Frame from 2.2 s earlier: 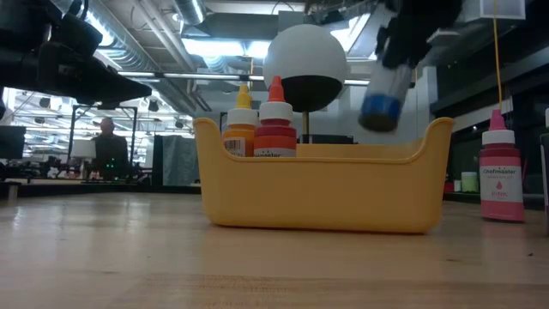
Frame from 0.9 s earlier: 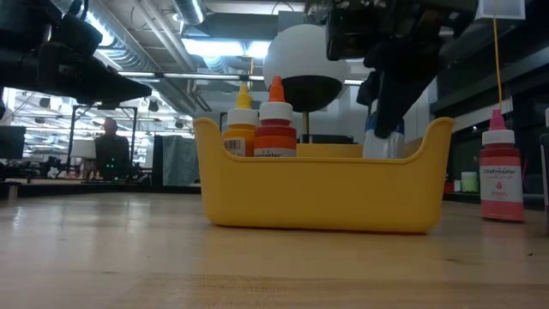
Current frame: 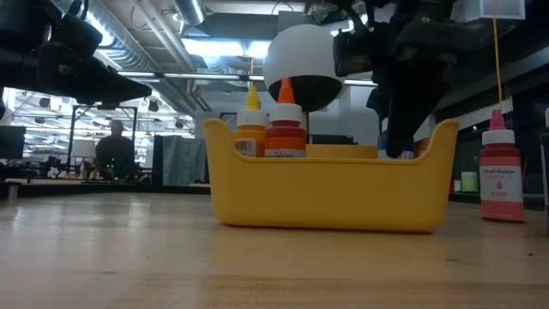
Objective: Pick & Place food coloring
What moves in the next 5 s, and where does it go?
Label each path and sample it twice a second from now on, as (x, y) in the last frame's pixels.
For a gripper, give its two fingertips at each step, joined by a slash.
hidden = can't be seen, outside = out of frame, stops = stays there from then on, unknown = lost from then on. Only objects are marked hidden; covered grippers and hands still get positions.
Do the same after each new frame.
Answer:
robot's right gripper: (387, 152)/(382, 155) (381, 149)/(374, 153) (378, 147)/(371, 153) (378, 147)/(371, 152) (363, 108)/(358, 114) (419, 45)/(408, 55) (525, 14)/(505, 31) outside/(532, 69) outside/(531, 83) (538, 6)/(521, 45) outside

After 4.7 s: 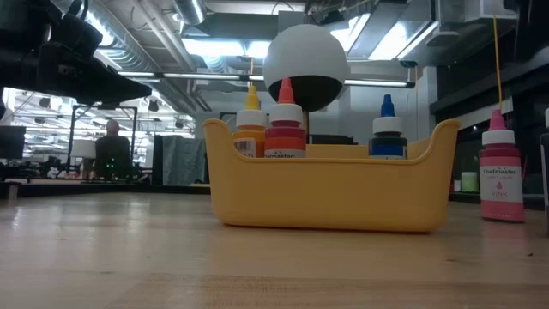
purple food coloring bottle: (547, 174) (547, 174) (547, 174) (547, 159) (546, 136) (413, 5) (371, 89) (357, 141) (349, 152) (346, 156) (345, 156)
robot's right gripper: (541, 20)/(525, 55) outside outside outside outside outside (368, 62)/(359, 82) (350, 118)/(341, 133) (344, 133)/(336, 147) (347, 131)/(334, 151) (337, 98)/(324, 124)

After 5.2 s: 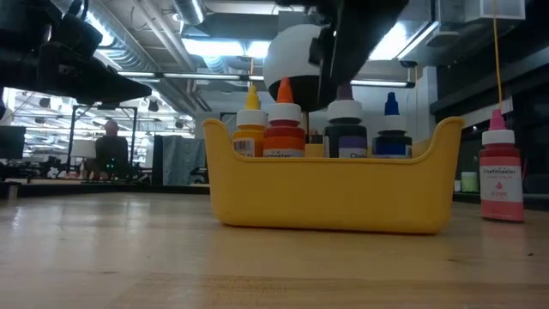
pink food coloring bottle: (501, 170) (501, 170) (501, 170) (501, 170) (502, 170) (499, 170) (496, 171) (496, 171) (490, 157) (475, 124) (452, 66)
robot's right gripper: (334, 77)/(322, 100) (370, 6)/(365, 17) (461, 49)/(461, 58) (480, 129)/(480, 132) (479, 130)/(480, 136) (481, 113)/(479, 121) (487, 124)/(488, 129) (495, 165)/(499, 166) (490, 167)/(491, 169) (480, 149)/(480, 155) (464, 21)/(456, 45)

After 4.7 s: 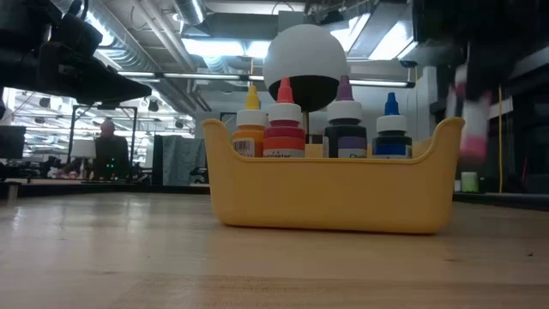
purple food coloring bottle: (345, 156) (345, 156) (345, 156) (346, 156) (338, 154) (329, 151) (333, 157) stops
pink food coloring bottle: (469, 111) (441, 36) (401, 67) (400, 91) (391, 128) (379, 168) hidden hidden hidden hidden hidden
robot's right gripper: (472, 101)/(469, 113) (448, 10)/(439, 36) (406, 48)/(397, 66) (403, 71)/(393, 86) (412, 116)/(400, 126) (411, 113)/(396, 127) (403, 96)/(387, 114) outside outside (470, 15)/(469, 15) (461, 60)/(461, 60)

